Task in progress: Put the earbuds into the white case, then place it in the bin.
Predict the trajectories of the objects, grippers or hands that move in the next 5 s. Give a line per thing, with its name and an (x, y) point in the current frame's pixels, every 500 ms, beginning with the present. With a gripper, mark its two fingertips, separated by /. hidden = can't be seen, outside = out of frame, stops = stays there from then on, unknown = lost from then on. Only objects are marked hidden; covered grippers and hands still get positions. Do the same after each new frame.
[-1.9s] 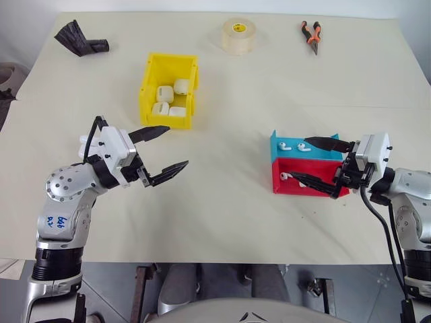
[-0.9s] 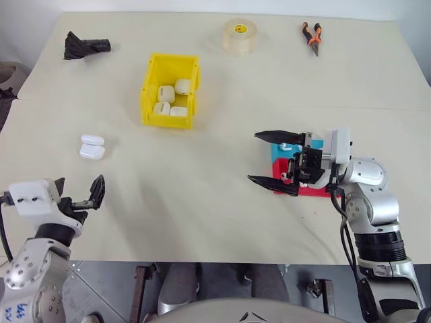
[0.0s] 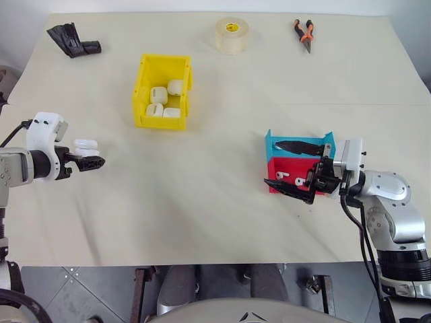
white earbud case: (90, 147) (91, 148) (112, 136) (185, 151) (248, 163) (258, 169) (261, 174) (260, 175) (260, 175) (259, 173) (257, 164)
white earbud: (305, 182) (305, 182) (305, 182) (305, 182) (305, 182) (305, 182) (305, 182) (305, 182) (305, 182) (299, 172) (282, 141)
left gripper: (94, 152)/(105, 161) (93, 149)/(106, 157) (107, 135)/(128, 145) (179, 143)/(200, 164) (251, 146)/(260, 182) (264, 152)/(269, 189) (268, 156)/(272, 195) (267, 157)/(271, 195) (266, 158)/(270, 196) (266, 156)/(269, 193) (264, 148)/(267, 185)
right gripper: (275, 143)/(263, 180) (276, 143)/(263, 180) (276, 142)/(264, 178) (293, 145)/(280, 181) (335, 158)/(316, 193) (316, 167)/(306, 201) (306, 170)/(302, 200) (303, 173)/(301, 194) (300, 176)/(301, 189) (294, 166)/(295, 175) (280, 130)/(277, 141)

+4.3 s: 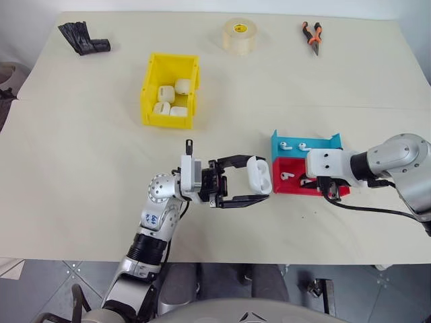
white earbud case: (259, 176) (258, 167) (256, 158) (257, 157) (258, 156) (257, 156) (251, 153) (240, 154) (236, 156) (242, 156) (242, 155)
white earbud: (305, 182) (288, 151) (271, 123) (261, 138) (261, 144) (261, 146) (255, 145) (242, 146) (237, 148) (243, 148) (244, 146)
left gripper: (266, 159)/(269, 196) (265, 151)/(268, 188) (263, 143)/(266, 180) (263, 142)/(267, 178) (263, 142)/(268, 178) (263, 141)/(268, 177) (257, 139)/(264, 174) (245, 140)/(252, 173) (240, 141)/(248, 175) (246, 141)/(253, 175) (246, 140)/(255, 174)
right gripper: (299, 178)/(300, 186) (285, 142)/(283, 152) (270, 110)/(266, 122) (261, 126)/(255, 136) (261, 133)/(255, 143) (264, 137)/(259, 149) (280, 134)/(270, 160) (320, 135)/(305, 170) (331, 134)/(319, 164) (306, 129)/(302, 155) (300, 135)/(300, 153)

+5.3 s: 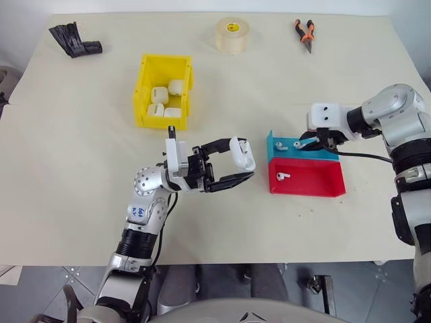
white earbud case: (242, 154) (242, 152) (242, 151) (244, 145) (250, 139) (252, 135) (249, 135) (246, 135) (224, 144) (232, 163) (245, 171)
white earbud: (244, 146) (243, 144) (244, 143) (246, 137) (252, 131) (255, 127) (252, 127) (249, 128) (227, 137) hidden hidden
white earbud: (299, 145) (297, 144) (294, 143) (296, 120) (280, 127) (263, 134) (258, 137) (254, 140) (230, 149) hidden hidden
left gripper: (246, 139)/(255, 173) (245, 138)/(255, 171) (246, 137)/(255, 170) (249, 130)/(257, 164) (254, 125)/(262, 158) (257, 120)/(265, 155) (254, 121)/(262, 154) (250, 122)/(258, 154) (226, 132)/(234, 161) (233, 149)/(238, 178) (247, 156)/(250, 185)
right gripper: (299, 139)/(299, 149) (294, 138)/(296, 148) (292, 139)/(292, 147) (296, 116)/(292, 125) (281, 120)/(275, 129) (264, 129)/(258, 137) (261, 132)/(257, 145) (259, 137)/(256, 155) (290, 139)/(281, 168) (258, 155)/(257, 163) (247, 165)/(246, 168)

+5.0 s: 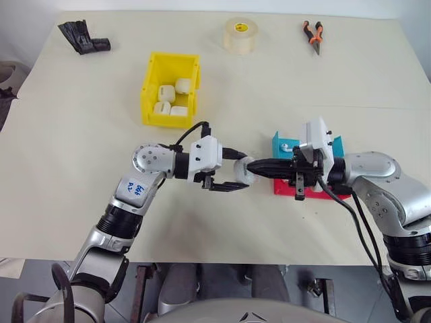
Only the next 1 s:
white earbud case: (245, 171) (233, 151) (167, 81)
left gripper: (247, 156)/(250, 185) (230, 137)/(241, 166) (156, 74)/(183, 85)
right gripper: (247, 165)/(246, 168) (284, 154)/(279, 166) (315, 133)/(294, 161)

